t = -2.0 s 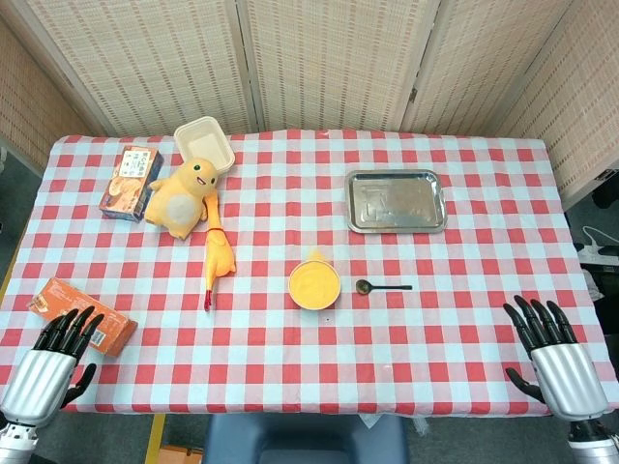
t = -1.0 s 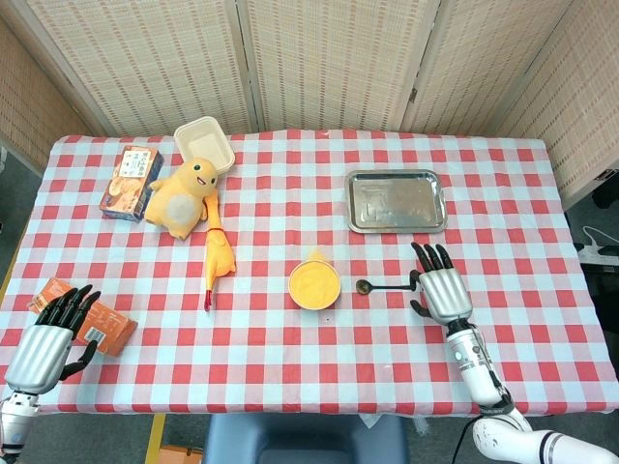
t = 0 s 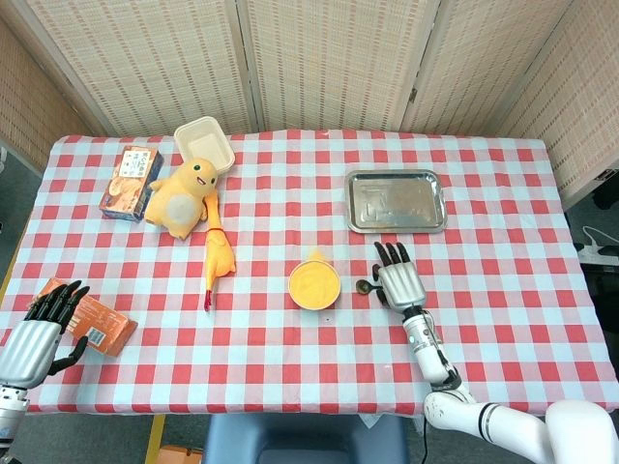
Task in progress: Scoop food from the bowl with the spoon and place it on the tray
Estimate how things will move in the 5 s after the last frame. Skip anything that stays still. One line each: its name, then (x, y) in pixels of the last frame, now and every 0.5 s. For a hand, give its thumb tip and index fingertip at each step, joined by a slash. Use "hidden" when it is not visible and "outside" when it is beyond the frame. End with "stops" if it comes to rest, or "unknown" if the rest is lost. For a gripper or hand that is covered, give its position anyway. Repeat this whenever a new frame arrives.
black spoon: (382, 287) (382, 287) (382, 287) (382, 287) (380, 282) (364, 277) (338, 279) (330, 283) stops
right robot hand: (378, 289)/(375, 279) (376, 289)/(374, 282) (374, 288)/(372, 281) (374, 288)/(373, 281) (371, 284)/(370, 277) (356, 279)/(355, 271) (330, 282)/(327, 273) (320, 287)/(317, 278) (323, 290)/(319, 282) (324, 292)/(320, 284) (324, 289)/(313, 263)

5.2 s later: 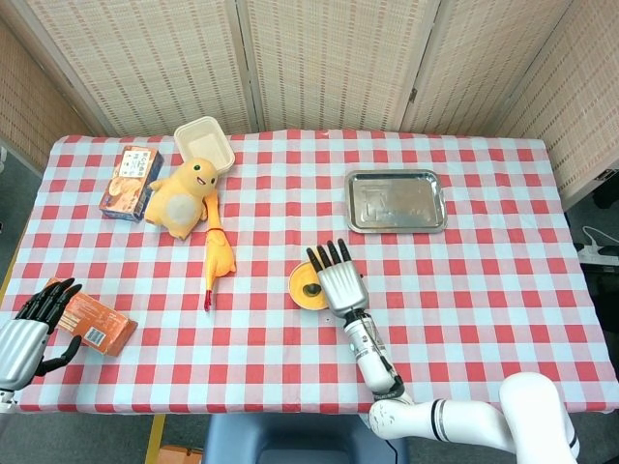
right robot hand: (324, 287)/(309, 249) (339, 285)/(322, 244) (355, 281)/(350, 268) (355, 281)/(351, 270) (355, 280)/(352, 271) (355, 280)/(353, 270) stops

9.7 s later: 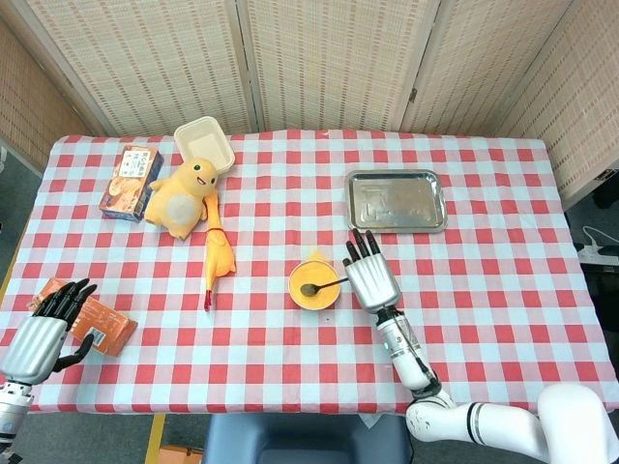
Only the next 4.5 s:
black spoon: (328, 284) (328, 289) (327, 279) (333, 276) (345, 262) (373, 229) (398, 209) (393, 221) stops
right robot hand: (352, 279)/(348, 271) (347, 284)/(343, 276) (346, 276)/(343, 267) (358, 274)/(355, 264) (371, 263)/(368, 253) (397, 231)/(396, 220) (419, 209)/(421, 193) (422, 206)/(426, 172) (427, 252)/(424, 201) (500, 319)/(495, 263)

